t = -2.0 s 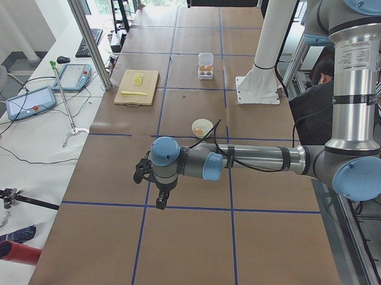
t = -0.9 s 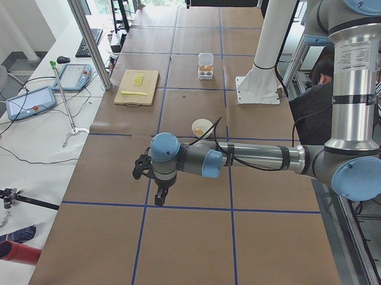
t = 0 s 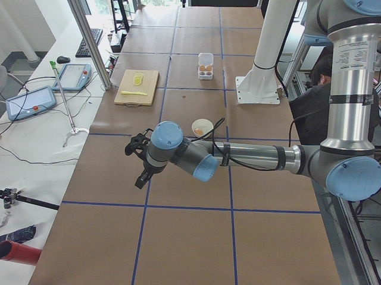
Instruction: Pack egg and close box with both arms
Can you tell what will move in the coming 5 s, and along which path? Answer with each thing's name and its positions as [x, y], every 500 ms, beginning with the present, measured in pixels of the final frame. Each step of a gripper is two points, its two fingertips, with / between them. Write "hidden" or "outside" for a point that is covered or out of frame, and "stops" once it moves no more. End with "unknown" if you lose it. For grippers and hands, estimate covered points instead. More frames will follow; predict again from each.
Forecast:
robot's left gripper: [140, 182]/[154, 166] [134, 168]/[150, 155] [147, 151]/[160, 137] [168, 131]/[175, 117] [185, 124]/[189, 113] [191, 129]/[197, 120] [197, 132]/[203, 124] stops

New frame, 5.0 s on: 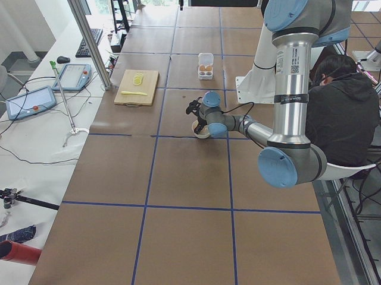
brown egg: [199, 131] [197, 125] [195, 118] [191, 105] [184, 86] [189, 77] [200, 74] [203, 72] [205, 71] hidden hidden
robot's left gripper: [198, 133]/[203, 126] [198, 131]/[202, 125] [197, 125]/[201, 120] [191, 109]/[196, 105] [184, 83]/[190, 79] [187, 72]/[193, 69] [199, 72]/[205, 70] [204, 71]/[209, 69] [204, 70]/[209, 67] [202, 70]/[213, 65] [199, 68]/[210, 63]

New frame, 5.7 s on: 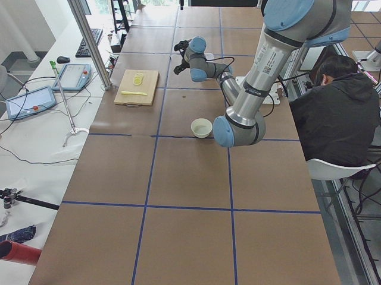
robot's left gripper: [176, 74]/[188, 68] [141, 92]/[154, 85] [116, 152]/[132, 141] [140, 213]/[151, 193] [159, 217]/[167, 196] [155, 211]/[163, 190] [152, 205]/[161, 184] [152, 203]/[161, 183] [151, 204]/[160, 183] [152, 209]/[161, 188] [151, 207]/[160, 187]
robot's right gripper: [182, 11]/[181, 5] [184, 12]/[182, 6] [184, 12]/[182, 7] [183, 14]/[180, 10] [186, 26]/[183, 22] [194, 41]/[193, 40] [202, 58]/[202, 58] [203, 61]/[203, 61] [194, 49]/[194, 49] [188, 28]/[188, 28] [190, 17]/[188, 13]

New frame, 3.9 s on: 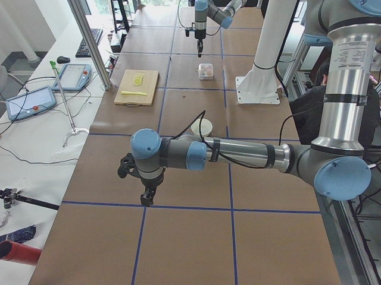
robot's left gripper: [151, 203]/[160, 183] [152, 209]/[161, 188] [151, 207]/[160, 187] [153, 209]/[162, 189] [155, 211]/[164, 190] [156, 211]/[164, 190] stops
robot's right gripper: [196, 51]/[196, 51] [189, 31]/[189, 31] [189, 18]/[188, 14] [192, 13]/[191, 8] [191, 11]/[191, 6] [193, 8]/[193, 3] stops

